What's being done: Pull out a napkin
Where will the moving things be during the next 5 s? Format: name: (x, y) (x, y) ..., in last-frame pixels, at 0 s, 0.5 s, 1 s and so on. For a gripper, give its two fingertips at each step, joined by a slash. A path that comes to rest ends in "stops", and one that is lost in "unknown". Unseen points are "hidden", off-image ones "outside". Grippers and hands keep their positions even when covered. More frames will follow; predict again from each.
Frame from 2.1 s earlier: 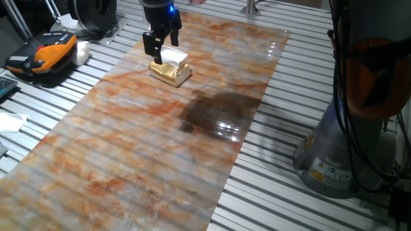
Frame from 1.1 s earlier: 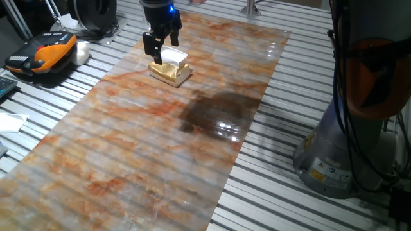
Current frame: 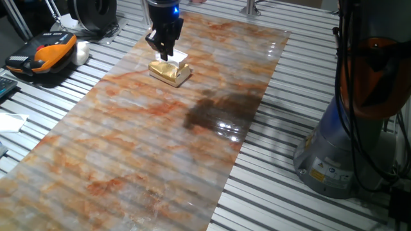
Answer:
gripper: (165, 59)/(170, 55) (167, 57)/(167, 57) (168, 57)/(168, 57) (172, 52)/(172, 52) (179, 50)/(179, 50) (185, 49)/(185, 49) (189, 49)/(189, 49) (189, 49)/(189, 49) (187, 49)/(187, 49) stops

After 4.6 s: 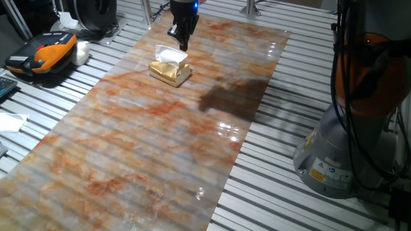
gripper: (184, 50)/(184, 50) (184, 50)/(184, 50) (184, 50)/(184, 50) (184, 50)/(184, 50) (184, 50)/(184, 50) (184, 50)/(184, 50) (184, 50)/(184, 50) (184, 50)/(184, 50) (181, 51)/(181, 51) (177, 47)/(177, 47) (173, 46)/(173, 46)

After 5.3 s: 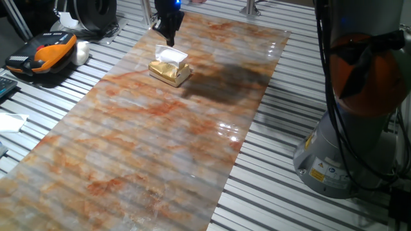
gripper: (171, 45)/(171, 45) (168, 46)/(168, 46) (169, 49)/(169, 49) (173, 53)/(173, 53) (176, 57)/(176, 57) (178, 61)/(178, 61) (178, 64)/(180, 63) stops

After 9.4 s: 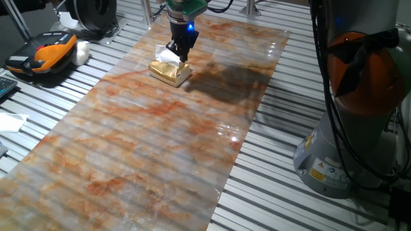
gripper: (183, 61)/(185, 60) (182, 60)/(184, 59) (177, 58)/(179, 57) (174, 58)/(177, 56) (168, 58)/(175, 54) (166, 58)/(173, 54) stops

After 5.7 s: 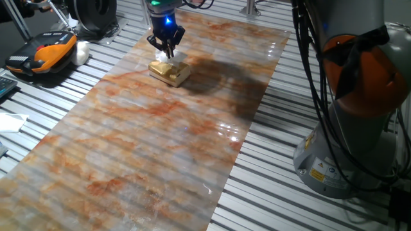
gripper: (169, 57)/(171, 56) (174, 55)/(176, 54) (177, 49)/(179, 48) (179, 46)/(181, 45) (179, 47)/(181, 46) (180, 45)/(182, 44) (181, 45)/(182, 45) (180, 45)/(182, 44) (179, 46)/(184, 43) (175, 48)/(188, 43) (175, 51)/(187, 45)

